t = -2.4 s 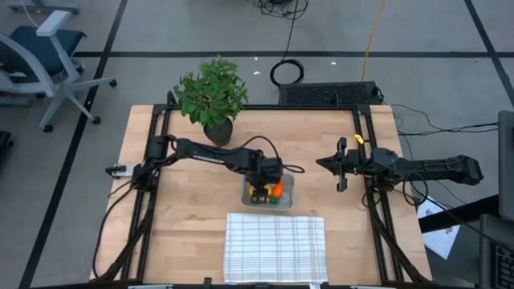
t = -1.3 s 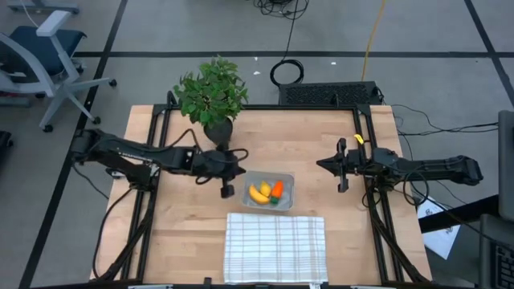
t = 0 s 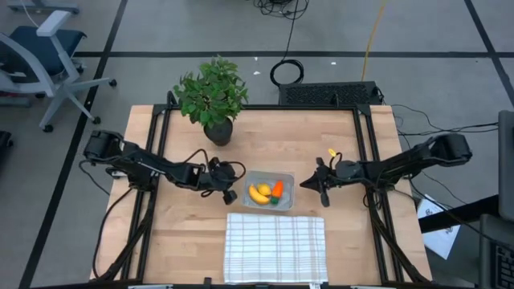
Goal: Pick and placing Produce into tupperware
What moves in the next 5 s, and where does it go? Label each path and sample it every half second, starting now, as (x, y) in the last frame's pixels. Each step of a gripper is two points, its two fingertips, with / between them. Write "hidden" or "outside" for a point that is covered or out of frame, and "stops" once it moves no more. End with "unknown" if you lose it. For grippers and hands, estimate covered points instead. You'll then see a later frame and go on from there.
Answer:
robot's left gripper: (239, 179)/(239, 179) (245, 187)/(245, 187) (245, 188)/(245, 188) (245, 187)/(245, 187) (243, 187)/(243, 187) (237, 184)/(237, 184) (229, 170)/(229, 170) (219, 164)/(219, 164) (208, 170)/(208, 170) (205, 170)/(205, 170) (204, 175)/(204, 175)
robot's right gripper: (299, 185)/(299, 185) (294, 184)/(294, 184) (293, 182)/(293, 182) (293, 183)/(293, 183) (294, 184)/(294, 184) (299, 182)/(299, 182) (306, 177)/(306, 177) (309, 169)/(309, 169) (315, 168)/(315, 168) (319, 170)/(319, 170) (320, 171)/(320, 171)

